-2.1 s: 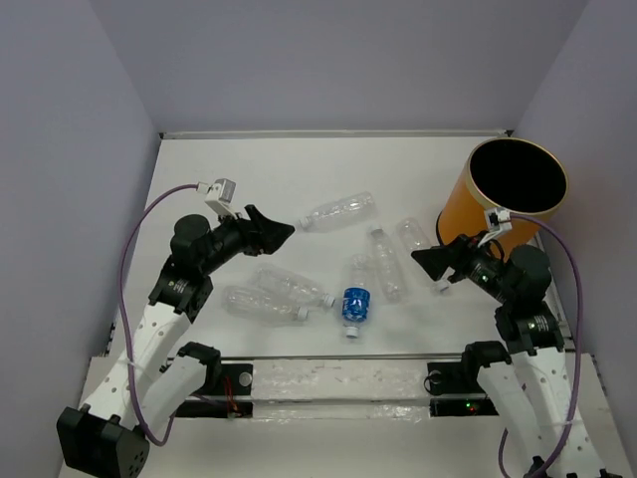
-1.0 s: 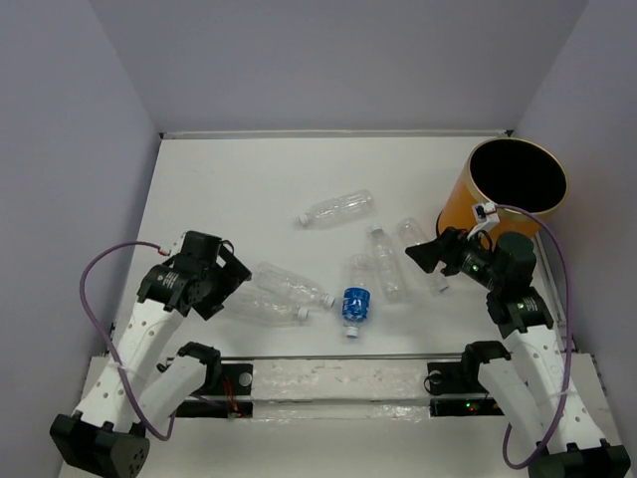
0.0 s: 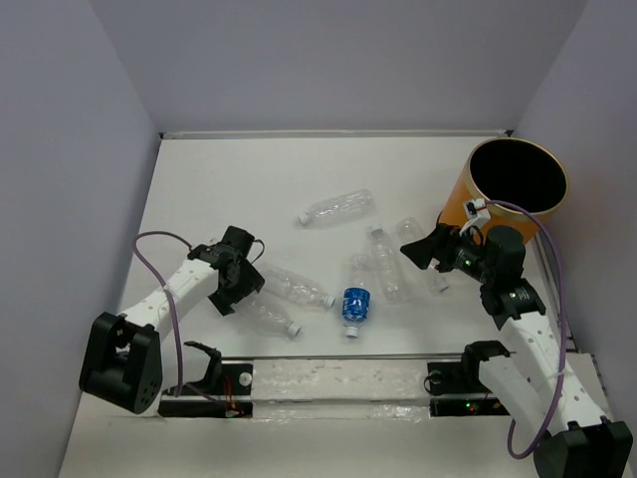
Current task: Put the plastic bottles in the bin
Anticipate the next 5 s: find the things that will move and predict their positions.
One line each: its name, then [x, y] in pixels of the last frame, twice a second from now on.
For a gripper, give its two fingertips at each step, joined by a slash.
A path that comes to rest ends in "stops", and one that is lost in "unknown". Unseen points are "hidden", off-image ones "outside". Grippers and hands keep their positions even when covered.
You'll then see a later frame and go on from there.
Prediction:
clear plastic bottle: [261, 311] [261, 305] [262, 273] [265, 245] [266, 240] [275, 232] [320, 198] [411, 141] [481, 132] [502, 165] [517, 177]
clear plastic bottle: [422, 255] [422, 255] [422, 255] [422, 255] [433, 222] [458, 159] hidden [518, 208] hidden hidden hidden
robot's left gripper: [232, 309]/[256, 291] [235, 296]/[254, 281] [234, 255]/[253, 245] [248, 225]/[269, 223] [249, 221]/[270, 220] [254, 219]/[274, 219] [303, 176]/[322, 178] [398, 111]/[423, 113] [465, 114]/[488, 114] [477, 135]/[512, 146] [320, 103]/[359, 111]
robot's right gripper: [400, 246]/[420, 246] [406, 239]/[429, 244] [397, 228]/[427, 228] [399, 239]/[428, 235] [408, 224]/[427, 220] [520, 88]/[547, 98] [526, 102]/[566, 121] [538, 158]/[538, 158] [511, 179]/[511, 179] [489, 175]/[489, 175] [460, 190]/[465, 187]

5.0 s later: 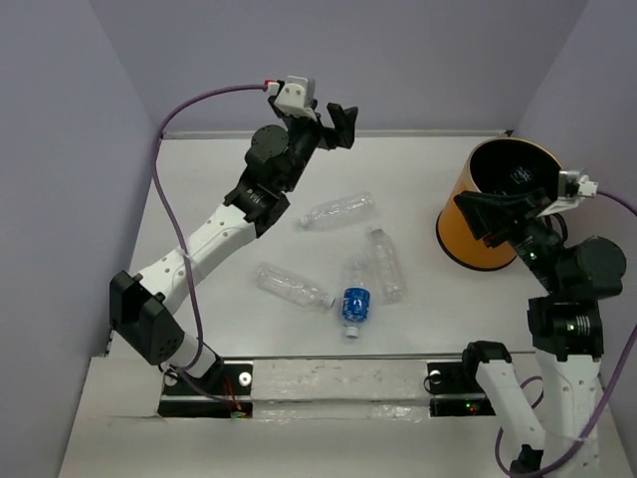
clear plastic bottle: [337, 211] [337, 211] [337, 211] [338, 209] [339, 199] [364, 182] [409, 172] [442, 163] [461, 184] [480, 172] [510, 173]
clear plastic bottle: [387, 264] [387, 264] [387, 264] [389, 260] [400, 242] [450, 187] [533, 146] hidden hidden hidden hidden
robot's left gripper: [320, 103]/[359, 111] [316, 181]/[345, 197] [330, 194]/[353, 212] [333, 201]/[350, 214] [328, 201]/[345, 210] [348, 164]/[367, 172] [399, 160]/[417, 174] [430, 155]/[447, 167] [449, 184]/[464, 199] [360, 196]/[394, 205] [259, 268]/[289, 254]
robot's right gripper: [459, 190]/[465, 187] [373, 225]/[398, 221] [376, 235]/[406, 233] [377, 251]/[404, 249] [384, 247]/[401, 246] [472, 132]/[494, 138] [517, 136]/[554, 157] [469, 162]/[499, 162] [455, 163]/[474, 165] [500, 126]/[518, 135] [543, 132]/[564, 147]

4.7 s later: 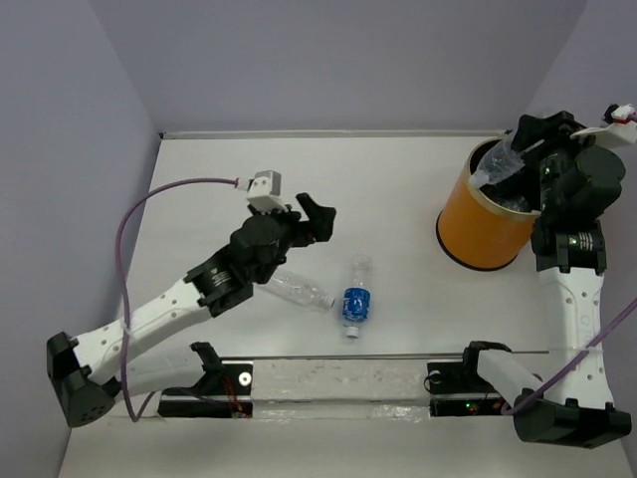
clear plastic bottle: [503, 159] [515, 182] hidden [514, 203] [514, 203] [514, 203] hidden [516, 204] stops
clear plastic bottle: [293, 286] [293, 286] [293, 286] [295, 286] [299, 283] [314, 266] [342, 228] [406, 175] [475, 146] [485, 146] [503, 158]
plastic bottle with blue label: [356, 296] [356, 296] [356, 296] [356, 296] [362, 267] [467, 177] [507, 159] [500, 186] [507, 191] [499, 188] hidden
robot's left gripper: [301, 213]/[335, 210] [257, 279]/[287, 263] [261, 285]/[289, 266] [267, 281]/[292, 264] [272, 272]/[295, 260] [289, 247]/[309, 241] [322, 212]/[343, 210] [379, 152]/[403, 152] [475, 111]/[501, 110] [465, 130]/[492, 129] [483, 154]/[523, 163]
robot's right gripper: [530, 115]/[550, 127] [534, 129]/[570, 153] [424, 182]/[456, 187] [357, 261]/[384, 265] [350, 256]/[368, 259] [512, 96]/[540, 110] [527, 122]/[563, 136] [516, 140]/[516, 140] [566, 136]/[566, 136] [517, 146]/[517, 146] [519, 155]/[519, 155]

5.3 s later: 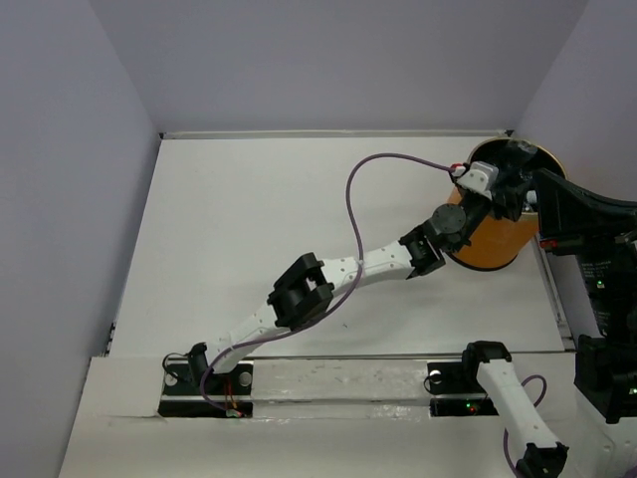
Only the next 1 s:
clear plastic bottle: [514, 164] [500, 164] [500, 164]
robot's left gripper: [486, 166]/[524, 181] [420, 120]/[463, 132] [276, 207]/[311, 209]
robot's right gripper: [546, 162]/[546, 162] [550, 160]/[550, 160] [450, 197]/[473, 197]

